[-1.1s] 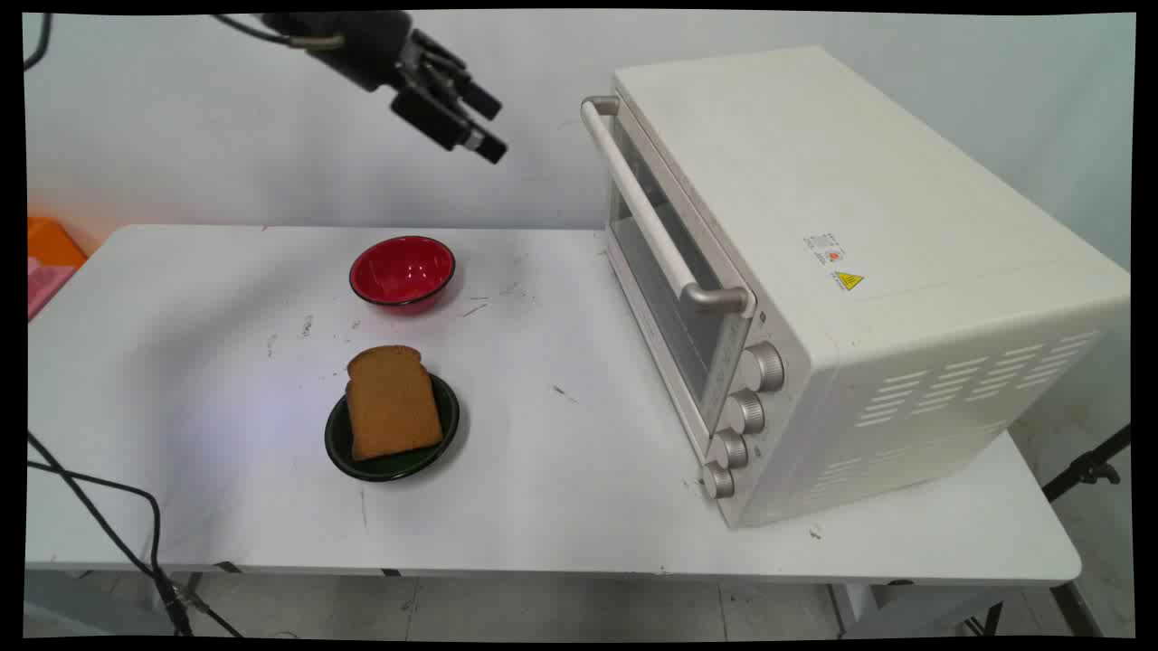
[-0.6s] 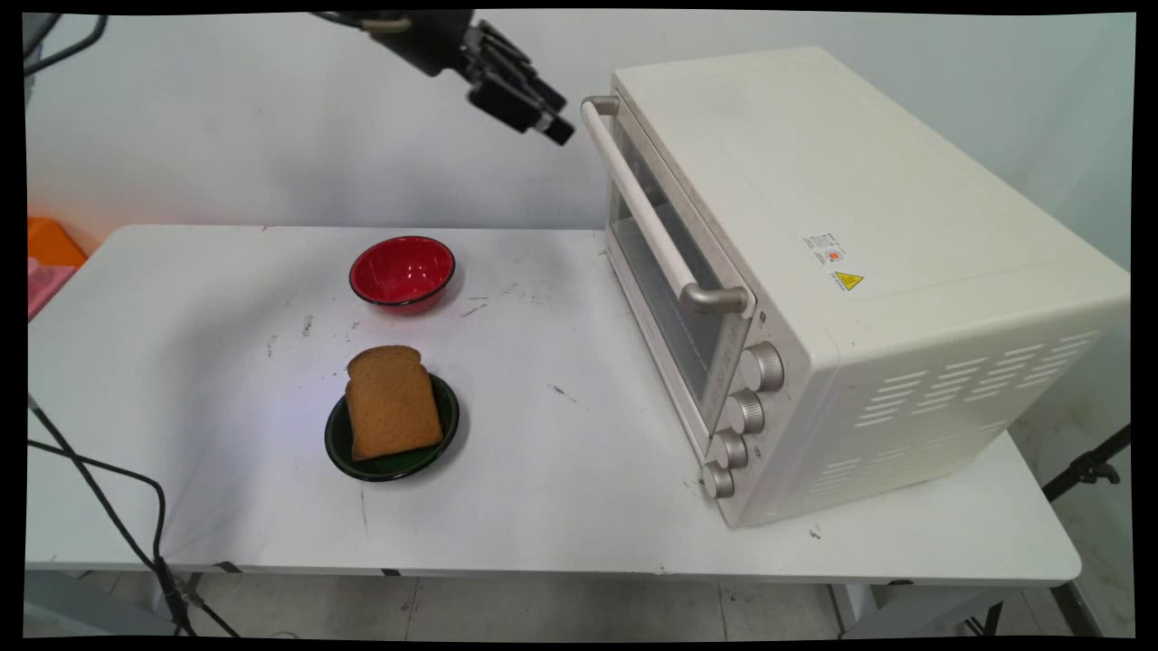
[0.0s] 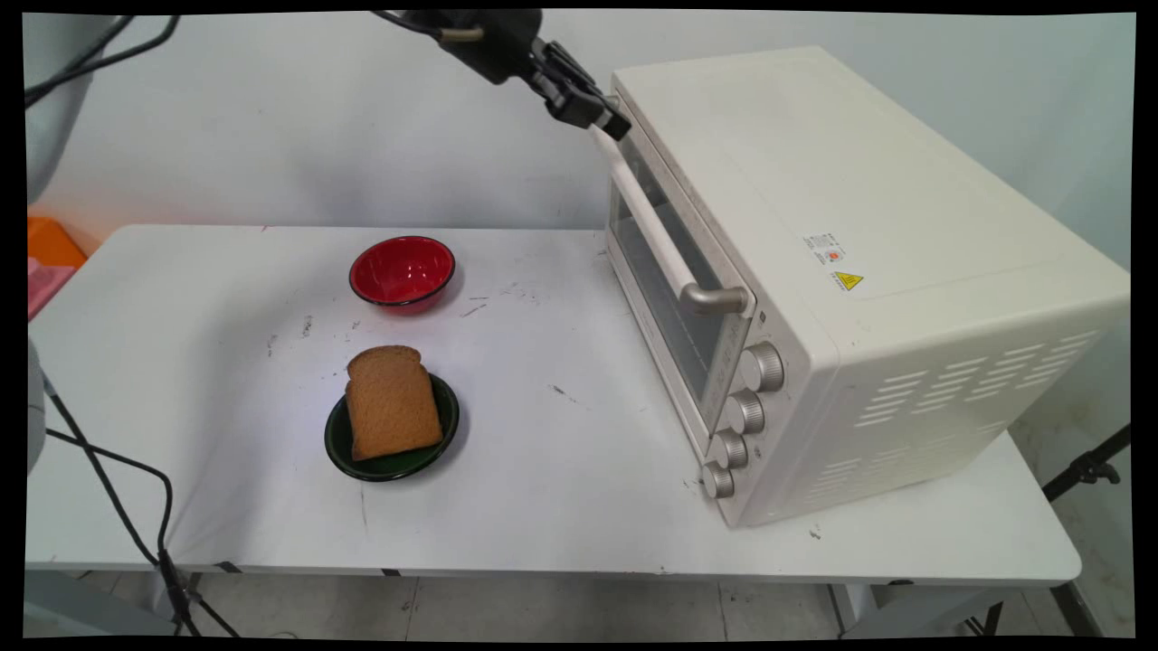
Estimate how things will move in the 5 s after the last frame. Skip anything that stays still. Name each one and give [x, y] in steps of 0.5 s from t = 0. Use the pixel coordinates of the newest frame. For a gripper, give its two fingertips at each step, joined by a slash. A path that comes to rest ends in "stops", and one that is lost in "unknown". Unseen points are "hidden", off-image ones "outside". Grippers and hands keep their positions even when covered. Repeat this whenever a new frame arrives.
toaster oven glass door with handle: [664, 264] [664, 264] [664, 264] [660, 266] [652, 268] [636, 274] [615, 282] [600, 289] [588, 297] [578, 306] [569, 318]
black two-finger gripper: [624, 132]/[613, 114] [652, 156]/[642, 141] [665, 177]/[656, 164] [661, 196]/[653, 184] [646, 215]/[640, 204] [620, 235]/[615, 224] [587, 256]/[582, 245] [562, 269]/[557, 258] [541, 282]/[536, 271] [518, 296]/[514, 285] [501, 307]/[498, 296]

